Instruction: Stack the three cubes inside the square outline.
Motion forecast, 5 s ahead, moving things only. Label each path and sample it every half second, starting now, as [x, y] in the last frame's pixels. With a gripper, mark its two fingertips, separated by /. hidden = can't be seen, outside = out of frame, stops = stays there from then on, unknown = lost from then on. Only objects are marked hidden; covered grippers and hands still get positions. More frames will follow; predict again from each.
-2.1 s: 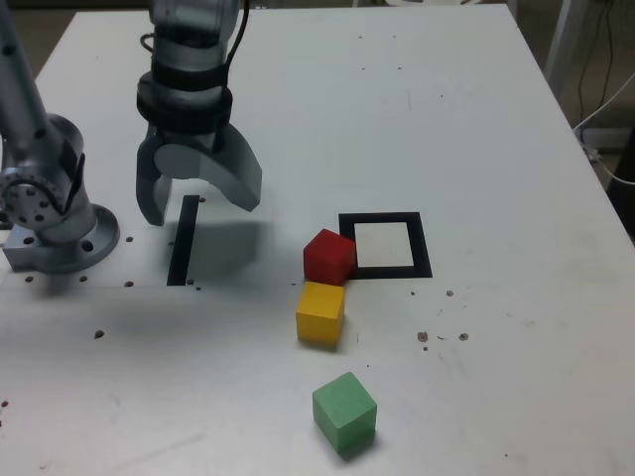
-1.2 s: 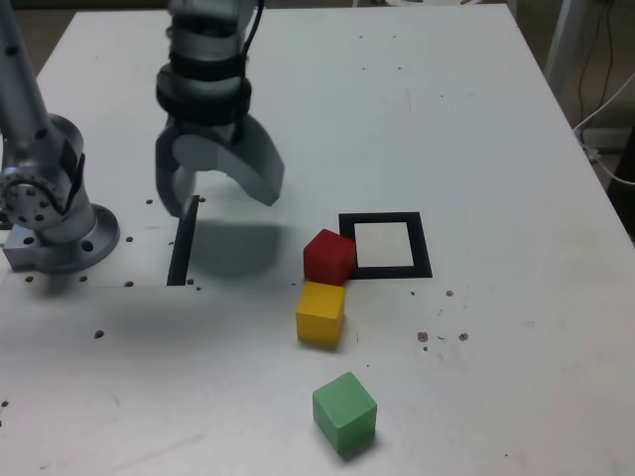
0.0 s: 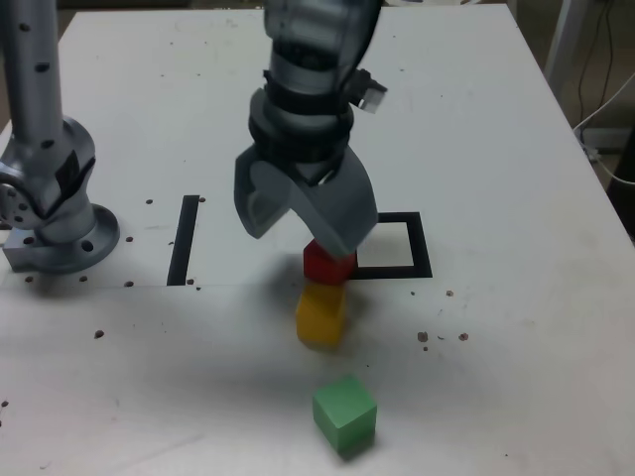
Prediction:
red cube: [329, 258] [329, 258] [328, 257] [326, 256] [341, 250] [367, 242] [379, 236] stops
gripper: [347, 277]/[273, 229] [357, 295]/[299, 253] [332, 275]/[312, 261] [330, 273]/[312, 261] [354, 237]/[333, 227] [374, 250]/[353, 243] [381, 245]/[360, 240] [440, 258]/[358, 238] [434, 235]/[349, 219] [388, 230]/[295, 207] [366, 303]/[273, 274]

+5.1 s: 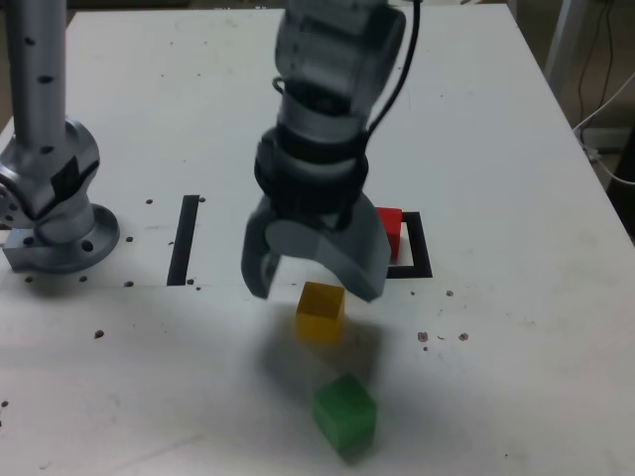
yellow cube: [320, 313] [318, 313] [313, 310] [298, 294] [320, 232] [363, 187] [381, 186] [383, 193] [383, 198] [385, 203] [386, 205]
gripper: [366, 314]/[274, 285] [342, 350]/[270, 323] [309, 350]/[275, 337] [306, 346]/[272, 333] [332, 261]/[296, 251] [388, 217]/[354, 210] [393, 221]/[359, 212] [394, 230]/[361, 220] [394, 234]/[361, 225] [444, 252]/[358, 226] [428, 225]/[341, 203]

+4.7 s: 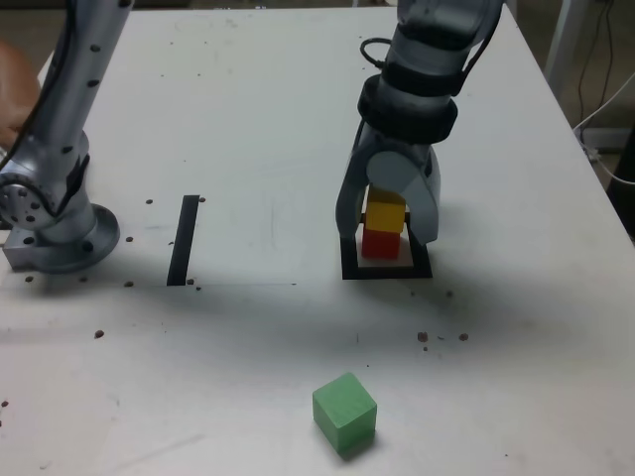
gripper: [441, 254]/[355, 227] [426, 199]/[335, 181] [423, 230]/[321, 200] [407, 347]/[310, 284] [403, 404]/[315, 332] [385, 458]/[307, 379] outside/[319, 413] [339, 438]/[323, 421] [336, 436]/[320, 419] [359, 307]/[341, 294] [370, 185]/[351, 178]

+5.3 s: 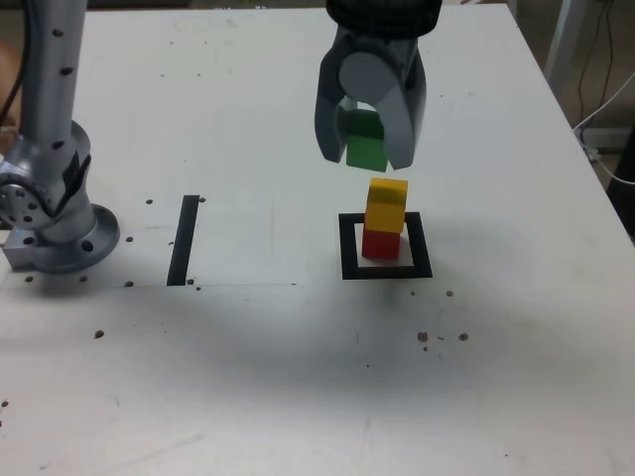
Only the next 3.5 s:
green cube: [366, 141] [378, 160] [382, 169] [387, 178] stops
gripper: [374, 163]/[355, 158] [385, 183]/[365, 178] [390, 190]/[371, 185] [458, 213]/[364, 188] [447, 200]/[354, 175] [358, 134]/[261, 120] [265, 185]/[174, 169] [227, 231]/[140, 213]

